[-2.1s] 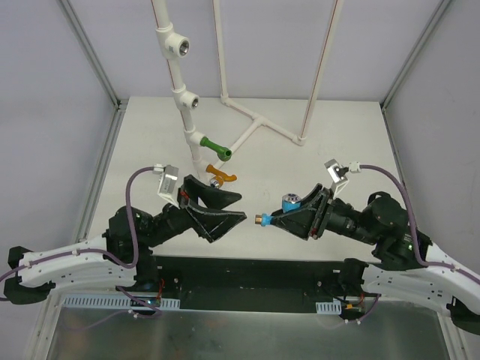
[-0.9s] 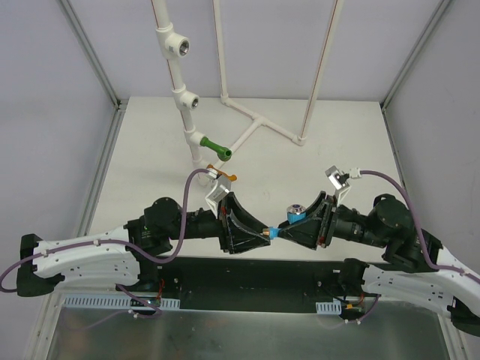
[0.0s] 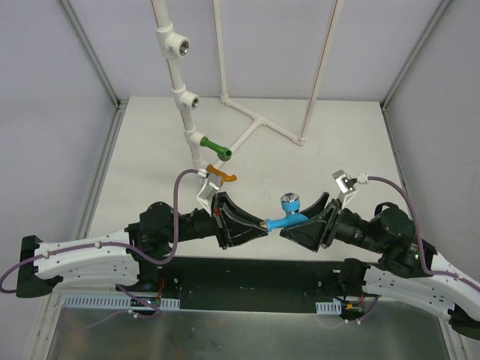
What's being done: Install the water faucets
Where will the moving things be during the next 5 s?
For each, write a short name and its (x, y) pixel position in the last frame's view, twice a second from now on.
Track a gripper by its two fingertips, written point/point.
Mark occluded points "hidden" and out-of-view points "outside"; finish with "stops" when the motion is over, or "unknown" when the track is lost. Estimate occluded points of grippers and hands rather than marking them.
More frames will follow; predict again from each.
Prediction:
blue faucet: (286, 217) (289, 225) (260, 207) (246, 216) (242, 215) (247, 214) (253, 214) (260, 215) (266, 215) stops
robot's left gripper: (267, 227)/(267, 230) (270, 233)/(270, 236) (241, 219)/(242, 221) (230, 222)/(232, 224) (225, 222)/(227, 224) (227, 221)/(228, 223) (234, 223)/(235, 225) (243, 224)/(243, 226) (247, 222)/(247, 224) stops
robot's right gripper: (282, 231)/(282, 222) (282, 228)/(282, 220) (289, 208)/(300, 209) (280, 219)/(306, 220) (250, 224)/(268, 227) (263, 225)/(268, 222) (267, 230)/(266, 221) (262, 223)/(261, 213) (260, 218)/(259, 211) stops

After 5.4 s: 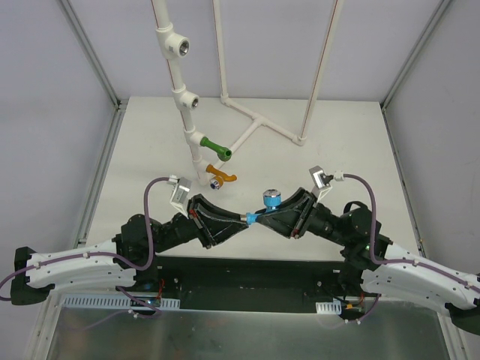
blue faucet: (265, 213) (272, 208) (270, 205) (267, 207) (268, 211) (270, 212) (273, 214) (276, 213) (278, 210) (280, 209) (282, 210)
robot's left gripper: (246, 220)/(246, 222) (236, 212)/(237, 222) (250, 220)/(250, 220) (247, 219)/(247, 219) (246, 217)/(246, 217) (239, 210)/(241, 220) (249, 211)/(251, 227) (256, 215)/(257, 222) (259, 217)/(259, 219) (261, 217)/(261, 219) (262, 218)/(262, 229)
robot's right gripper: (258, 218)/(258, 214) (264, 214)/(263, 211) (264, 202)/(265, 200) (261, 215)/(261, 212) (260, 218)/(260, 215) (264, 225)/(264, 222) (270, 220)/(269, 217) stops

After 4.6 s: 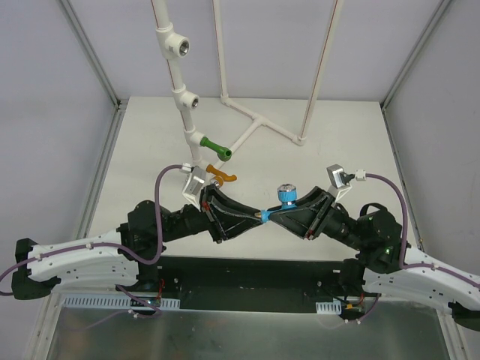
blue faucet: (281, 209) (283, 210) (285, 211) (284, 211) (281, 214) (285, 217) (285, 219) (286, 217) stops
robot's left gripper: (261, 217)/(262, 220) (262, 223)/(262, 226) (265, 223)/(266, 232) (265, 227)/(265, 227) (260, 225)/(260, 225) (259, 216)/(261, 230) (261, 215)/(263, 229) (266, 222)/(266, 224) stops
robot's right gripper: (271, 215)/(269, 212) (273, 217)/(272, 214) (276, 213)/(275, 210) (275, 216)/(274, 213) (272, 223)/(270, 220) (276, 226)/(274, 223) (276, 228)/(274, 225) (277, 229)/(273, 222) (276, 226)/(275, 223) (277, 226)/(275, 221) (279, 224)/(276, 217)

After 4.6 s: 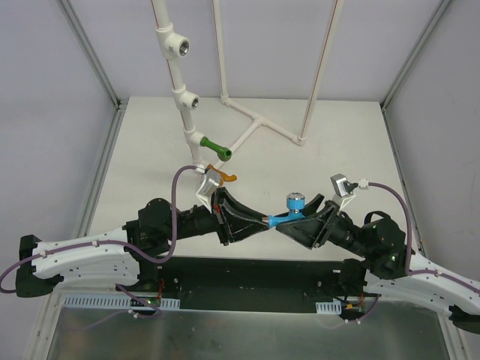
robot's left gripper: (267, 221)/(268, 224) (267, 221)/(268, 224) (268, 221)/(269, 224) (272, 220)/(273, 223) (271, 220)/(271, 227) (271, 220)/(273, 233) (274, 228)/(274, 228) (270, 225)/(270, 225) (269, 222)/(270, 226) (274, 226)/(274, 226) (274, 227)/(274, 227)
robot's right gripper: (279, 226)/(275, 219) (281, 222)/(278, 216) (280, 222)/(277, 216) (281, 220)/(279, 216) (275, 225)/(274, 221) (280, 220)/(279, 217) (283, 217)/(282, 214) (280, 225)/(279, 222) (286, 226)/(284, 223) (287, 214)/(286, 211) (281, 228)/(279, 224)

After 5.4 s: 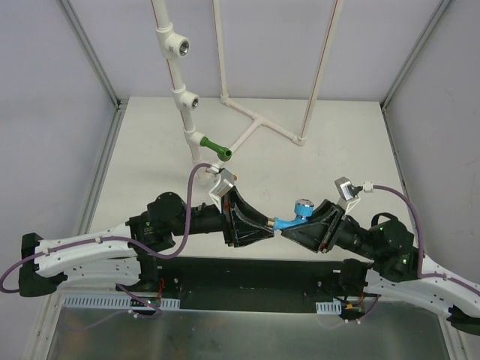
blue faucet: (294, 220) (295, 221) (297, 221) (299, 225) (300, 226) (301, 229) (301, 232) (302, 237) (302, 237) (304, 235) (307, 233)
robot's left gripper: (272, 223)/(273, 231) (272, 219)/(272, 232) (275, 225)/(275, 225) (277, 225)/(277, 227) (277, 227)/(277, 229) (277, 228)/(277, 230) (277, 230)/(277, 232) (279, 232)/(279, 234) (278, 228)/(278, 236) (278, 231)/(278, 234) (282, 231)/(282, 231)
robot's right gripper: (283, 231)/(282, 227) (285, 232)/(284, 228) (287, 232)/(286, 228) (289, 235)/(285, 227) (291, 236)/(288, 227) (294, 235)/(292, 225) (291, 233)/(289, 223) (288, 230)/(286, 224) (287, 230)/(285, 224) (291, 225)/(290, 219) (296, 223)/(295, 218)

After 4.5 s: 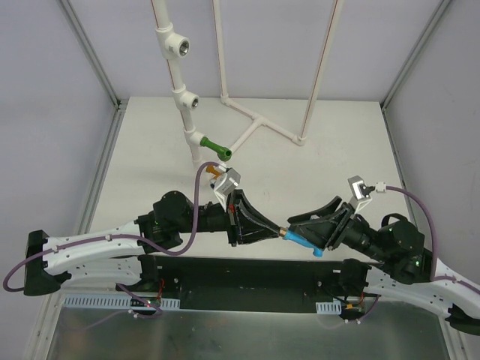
blue faucet: (305, 235) (307, 233) (307, 235) (307, 234) (309, 230) (310, 225) (306, 229) (308, 227) (303, 225) stops
robot's left gripper: (278, 232)/(278, 233) (282, 231)/(282, 231) (282, 233)/(282, 233) (281, 232)/(281, 232) (283, 228)/(283, 228) (285, 229)/(285, 229) (287, 234)/(287, 234) (282, 230)/(283, 237) (186, 176)/(208, 194) (172, 148)/(201, 166) (173, 127)/(199, 140)
robot's right gripper: (291, 225)/(290, 219) (296, 223)/(295, 218) (295, 228)/(293, 222) (295, 225)/(294, 220) (297, 218)/(297, 214) (300, 213)/(301, 209) (292, 220)/(294, 215) (292, 220)/(295, 215) (286, 214)/(291, 211) stops

